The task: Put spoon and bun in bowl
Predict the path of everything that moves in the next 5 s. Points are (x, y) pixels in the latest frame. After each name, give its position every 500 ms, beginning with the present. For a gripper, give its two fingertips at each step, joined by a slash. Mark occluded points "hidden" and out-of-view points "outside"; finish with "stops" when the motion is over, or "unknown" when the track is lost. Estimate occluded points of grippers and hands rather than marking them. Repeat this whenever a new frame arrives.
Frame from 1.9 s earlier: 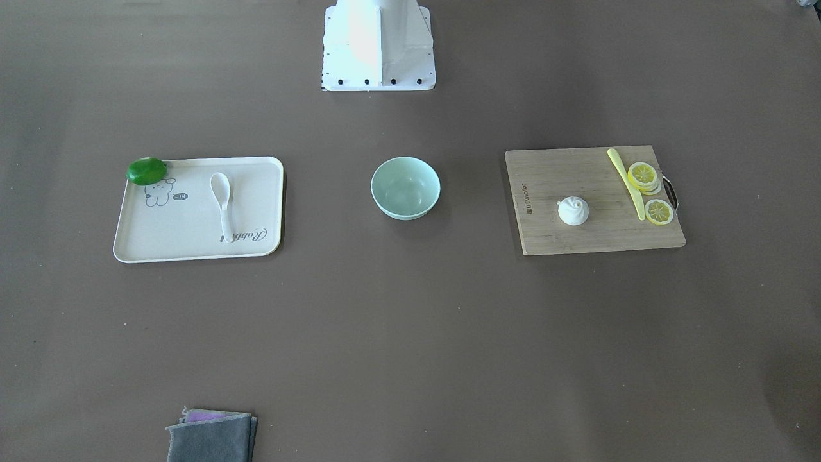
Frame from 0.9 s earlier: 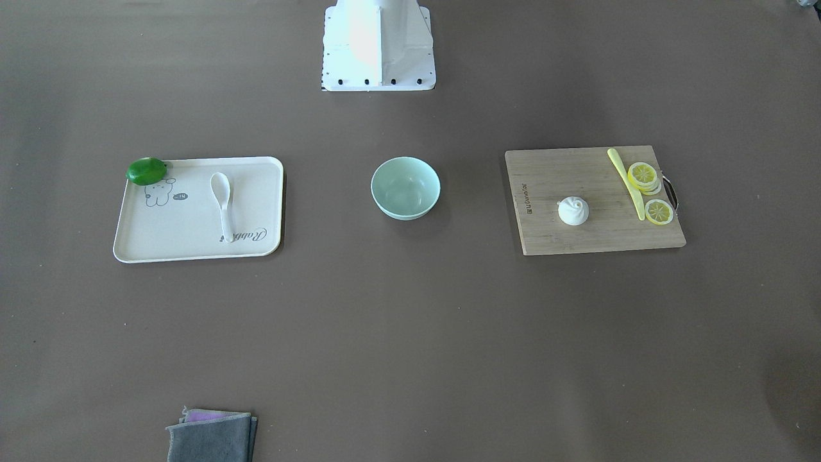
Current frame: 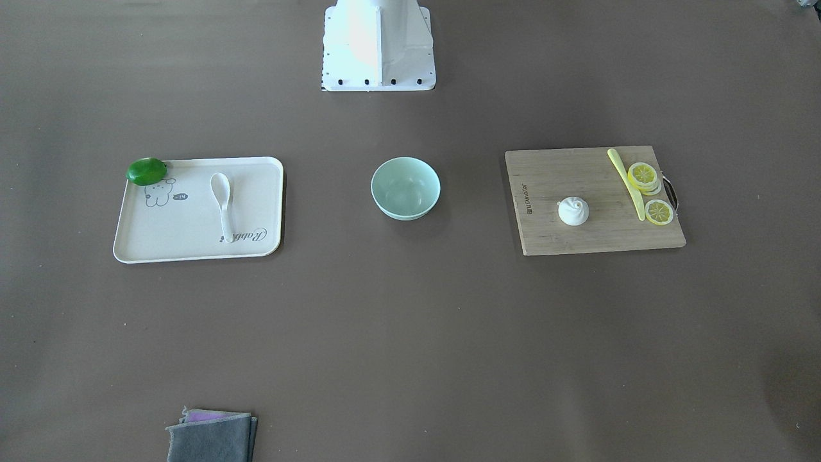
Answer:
white ceramic spoon: (223, 204) (223, 204) (223, 204) (223, 204) (223, 204) (263, 197) (306, 189) (347, 184) (382, 184) (391, 191) (396, 199)
robot's left gripper: outside (783, 188)/(730, 166) (749, 192)/(698, 169) (748, 192)/(697, 169) (748, 192)/(697, 169) (748, 192)/(697, 169) (749, 193)/(698, 170) (749, 194)/(698, 171) (749, 194)/(698, 171) (747, 194)/(697, 171) (687, 198)/(639, 179)
robot's right gripper: outside (75, 214)/(16, 226) (198, 213)/(147, 222) (234, 211)/(192, 222) (233, 213)/(207, 219) (231, 215)/(228, 216) (284, 210)/(280, 210) (355, 182)/(351, 181) (386, 185)/(383, 184) (398, 191)/(378, 180) (360, 201)/(316, 185)

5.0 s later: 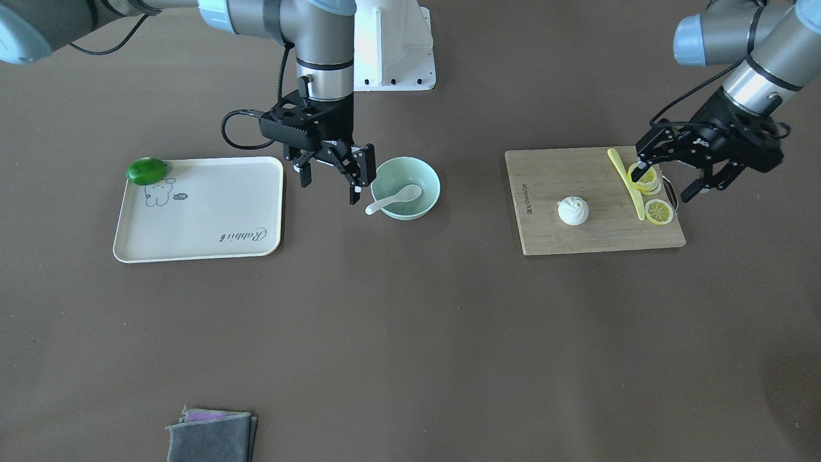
white steamed bun: (573, 210) (573, 210) (573, 210) (545, 205) (493, 196) (442, 187) (425, 185) (416, 187) (416, 194) stops
robot's left gripper: (685, 198)/(637, 179) (618, 205)/(574, 191) (597, 213)/(565, 203) (577, 212)/(570, 210) (505, 202)/(500, 200) (445, 186)/(442, 185) (424, 176)/(416, 173) (475, 185)/(431, 173) (620, 211)/(569, 194) outside/(809, 186) outside
robot's right gripper: (358, 201)/(313, 186) (244, 205)/(186, 202) (134, 203)/(68, 213) (44, 197)/outside outside outside outside outside outside outside outside

